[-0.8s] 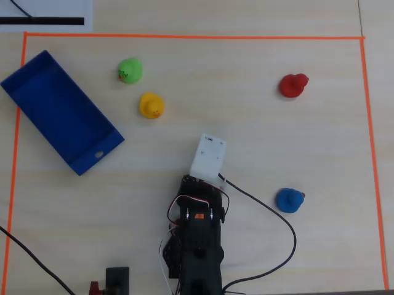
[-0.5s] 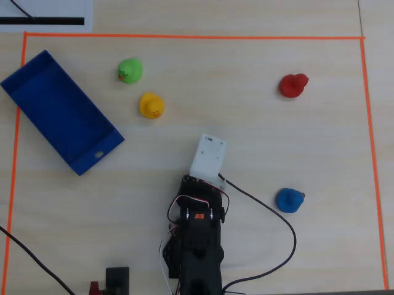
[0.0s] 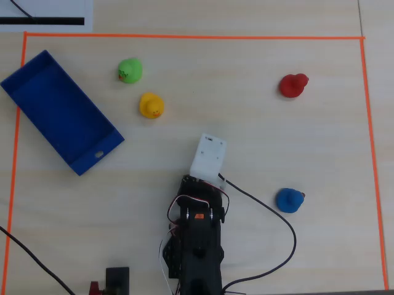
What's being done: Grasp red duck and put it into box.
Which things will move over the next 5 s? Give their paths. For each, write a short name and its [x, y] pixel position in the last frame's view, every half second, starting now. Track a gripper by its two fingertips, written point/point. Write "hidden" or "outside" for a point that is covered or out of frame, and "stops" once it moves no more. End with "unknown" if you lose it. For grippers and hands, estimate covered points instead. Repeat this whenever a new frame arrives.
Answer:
gripper: [197, 183]/[192, 181] [197, 183]/[192, 181] [196, 183]/[192, 181] [196, 183]/[196, 183] [262, 117]/[244, 104] [315, 84]/[289, 66] [303, 77]/[278, 61] [315, 75]/[292, 59] [309, 84]/[287, 69] [306, 87]/[286, 73] [308, 87]/[299, 80]

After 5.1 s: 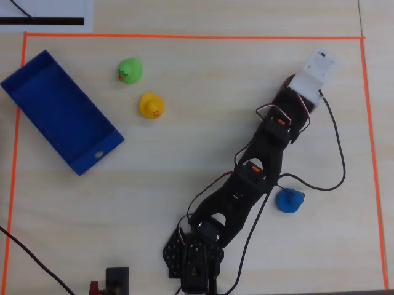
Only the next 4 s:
red rubber duck: [296, 85] hidden hidden hidden hidden [63, 124] stops
gripper: [309, 87]/[304, 84] [287, 70]/[284, 66] [130, 88]/[126, 85] [49, 124]/[44, 122] [64, 103]/[43, 97] [93, 98]/[90, 97] [180, 141]/[180, 141] [192, 159]/[192, 159] [194, 183]/[194, 183]

